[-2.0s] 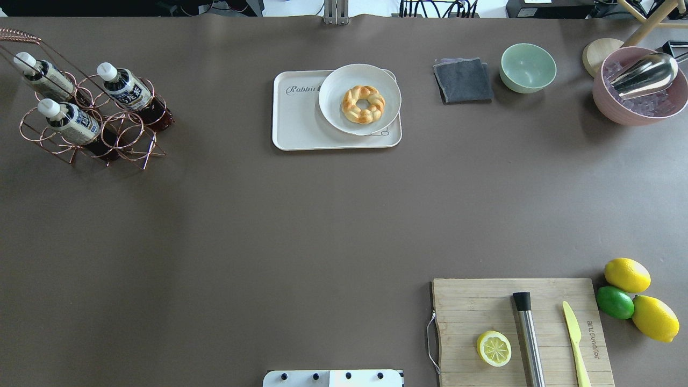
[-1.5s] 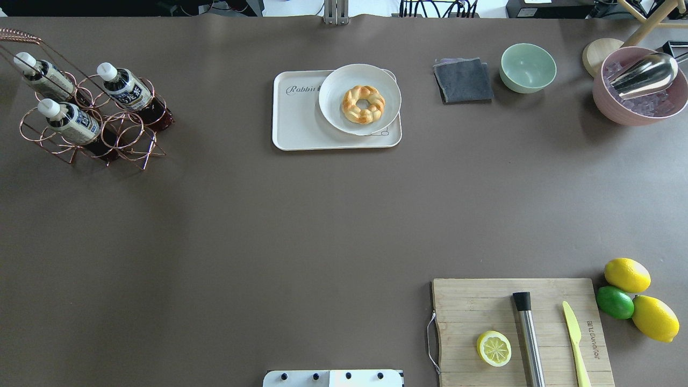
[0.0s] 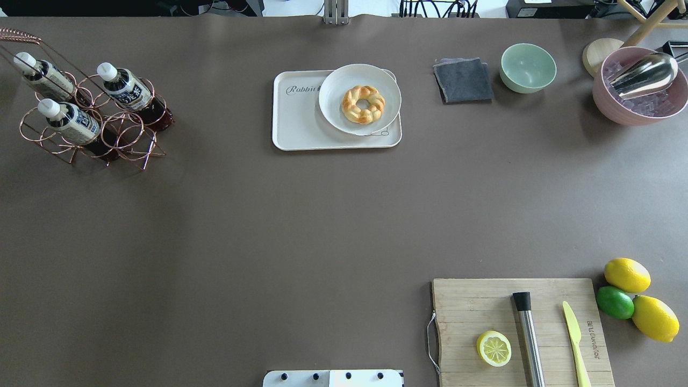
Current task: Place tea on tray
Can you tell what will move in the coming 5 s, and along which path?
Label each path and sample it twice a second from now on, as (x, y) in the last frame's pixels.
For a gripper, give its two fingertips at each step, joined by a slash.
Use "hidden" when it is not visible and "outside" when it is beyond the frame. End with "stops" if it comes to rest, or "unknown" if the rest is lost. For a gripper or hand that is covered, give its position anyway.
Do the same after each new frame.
robot's left gripper: outside outside outside outside outside outside/(29, 135) (9, 102)/(50, 111) (36, 106)/(74, 115) (48, 105)/(82, 114) (51, 109)/(81, 117) (52, 104)/(67, 108)

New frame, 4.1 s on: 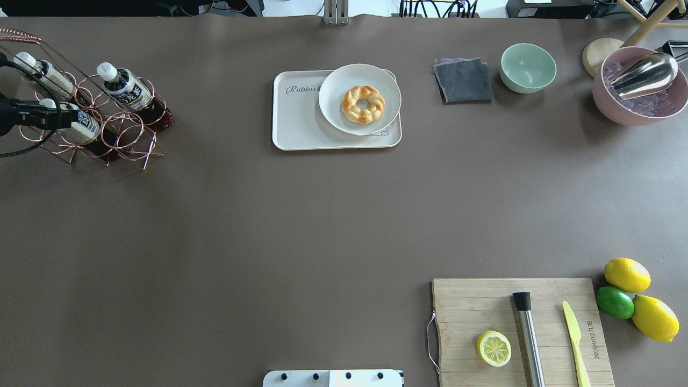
tea bottle with white cap: (82, 130) (82, 128) (80, 124) (66, 112) (69, 106) (90, 108) (112, 109) (188, 134) (248, 161) (279, 180) (310, 198)
robot's left gripper: (49, 106)/(82, 114) (54, 109)/(79, 116) (50, 103)/(65, 106) (33, 90)/(48, 93) outside outside (24, 74)/(39, 77) (143, 99)/(160, 101) (241, 142)/(260, 143) (292, 158)/(310, 160) (305, 181)/(323, 183)

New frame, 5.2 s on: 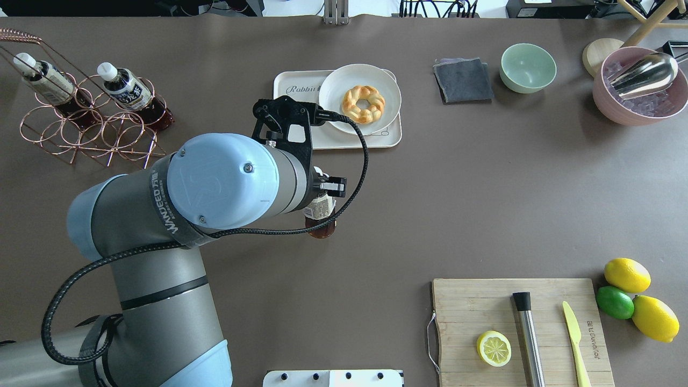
tea bottle with white cap: (319, 204) (324, 209) (329, 214) (331, 219) stops
robot's left gripper: (309, 185)/(327, 187) (320, 194)/(338, 196) (323, 197)/(341, 199) (325, 197)/(344, 200) (310, 193)/(359, 200) (251, 155)/(303, 159) (127, 129)/(178, 138) (79, 130)/(128, 134) (45, 125)/(92, 130) (25, 132)/(70, 138) (23, 131)/(69, 137)
robot's right gripper: outside outside outside outside outside (668, 125)/outside (520, 145)/(567, 148) (388, 177)/(440, 176) (328, 192)/(381, 192) (312, 199)/(357, 197) (315, 205)/(353, 201)

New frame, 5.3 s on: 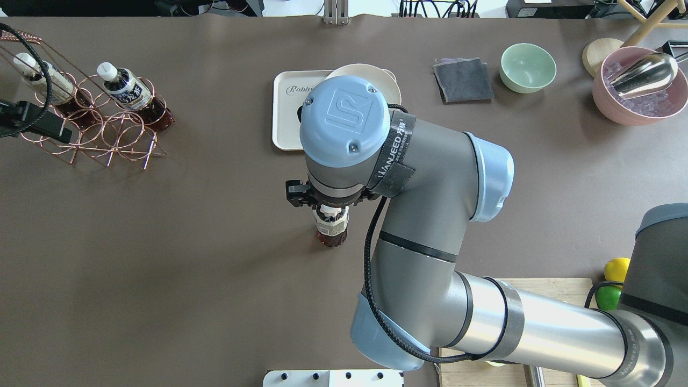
tea bottle with white cap: (331, 219) (333, 219) (316, 180) hidden hidden hidden hidden (296, 85) stops
robot's left gripper: (22, 134)/(67, 140) (24, 134)/(69, 139) (9, 141)/(54, 144) outside outside outside outside outside outside outside outside
robot's right gripper: (318, 206)/(351, 202) (323, 204)/(341, 202) (301, 149)/(320, 147) (269, 71)/(287, 70) (274, 57)/(290, 56) (278, 61)/(293, 61) (269, 53)/(306, 53) (317, 20)/(364, 22) (488, 46)/(534, 43) (656, 106)/outside outside

